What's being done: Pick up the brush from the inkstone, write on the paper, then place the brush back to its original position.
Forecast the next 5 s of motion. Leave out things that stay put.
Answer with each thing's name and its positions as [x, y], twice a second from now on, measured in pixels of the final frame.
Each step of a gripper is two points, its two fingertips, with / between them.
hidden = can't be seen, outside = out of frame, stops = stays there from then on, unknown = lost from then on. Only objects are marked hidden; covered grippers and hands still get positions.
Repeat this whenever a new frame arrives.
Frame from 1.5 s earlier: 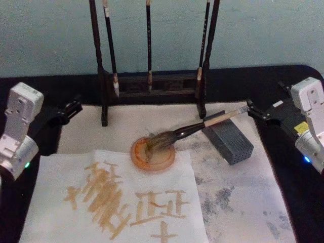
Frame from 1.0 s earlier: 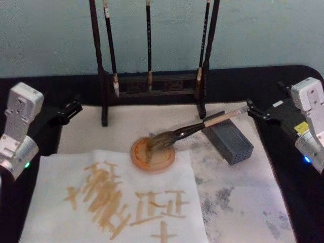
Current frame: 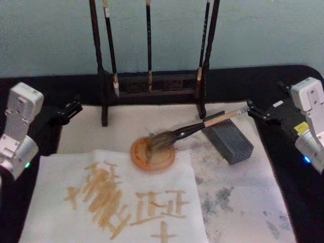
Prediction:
robot's right gripper: [249, 103]/[279, 87] [250, 104]/[279, 90] [253, 106]/[278, 98] [256, 107]/[273, 109] [261, 107]/[274, 114] [260, 108]/[268, 119] [258, 106]/[264, 119] [252, 106]/[258, 119] [244, 106]/[250, 118] [240, 107]/[246, 119] [237, 107]/[243, 119]

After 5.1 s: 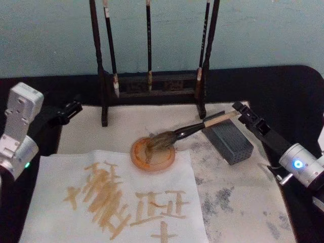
large calligraphy brush with wooden handle: [192, 129] [192, 129] [192, 129] [192, 129] [192, 129] [192, 130] [192, 130] [196, 128] [192, 129] [189, 130] [183, 135]
robot's right gripper: [237, 107]/[243, 119] [237, 105]/[243, 117] [237, 105]/[243, 117] [237, 105]/[243, 117] [237, 106]/[241, 115] [239, 110]/[241, 113] [239, 110]/[241, 113] [243, 107]/[244, 109] [249, 95]/[249, 97] [235, 89]/[237, 89] [205, 101]/[208, 99]

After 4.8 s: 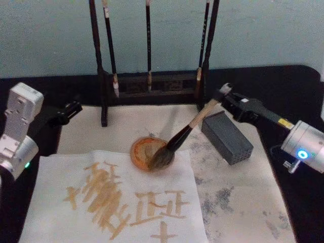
large calligraphy brush with wooden handle: [186, 131] [178, 141] [170, 151] [165, 158] [171, 153] [169, 152] [151, 160] [145, 169] [154, 169] [151, 167] [148, 166]
robot's right gripper: [218, 95]/[221, 94] [191, 109]/[194, 106] [172, 122]/[175, 118] [177, 123]/[181, 119] [189, 117]/[193, 113] [188, 114]/[192, 110] [169, 122]/[172, 117] [161, 129]/[164, 125] [174, 128]/[178, 124] [194, 120]/[197, 116] [195, 109]/[198, 106]

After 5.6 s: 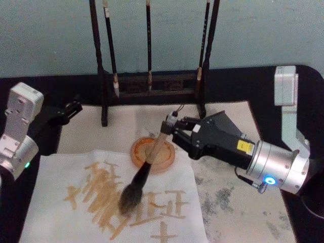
large calligraphy brush with wooden handle: [145, 168] [153, 175] [174, 160] [165, 150] [146, 172] [155, 176] [165, 158] [174, 140] [183, 124] [188, 118] [188, 121]
robot's right gripper: [165, 127]/[168, 122] [176, 132]/[179, 128] [200, 119]/[203, 116] [190, 111]/[193, 107] [169, 130]/[171, 126] [180, 134]/[183, 130] [202, 126]/[204, 123] [212, 108]/[215, 105] [217, 86]/[219, 84] [226, 82]/[229, 82] [226, 88]/[228, 89]

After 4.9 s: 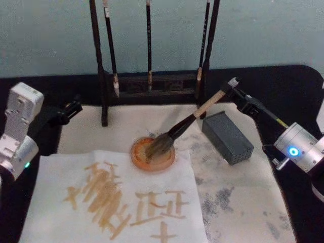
large calligraphy brush with wooden handle: [188, 120] [189, 122] [190, 124] [191, 126] [191, 128] [192, 128] [192, 128] [192, 129] [192, 128] [193, 129] [196, 131]
robot's right gripper: [226, 87]/[228, 88] [227, 90]/[229, 91] [229, 92]/[231, 93] [230, 95]/[232, 96] [232, 98]/[234, 99] [233, 100]/[235, 101] [233, 102]/[235, 103] [233, 102]/[235, 103] [232, 101]/[235, 104] [231, 99]/[239, 105] [232, 104]/[246, 112]

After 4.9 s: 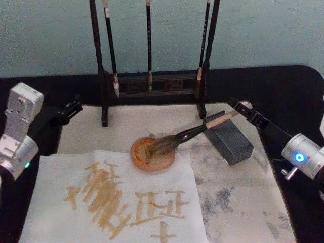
robot's right gripper: [232, 103]/[245, 111] [233, 105]/[248, 113] [236, 109]/[252, 117] [242, 110]/[258, 117] [251, 108]/[271, 113] [244, 105]/[270, 98] [222, 116]/[250, 98] [205, 128]/[232, 106] [200, 136]/[226, 112] stops

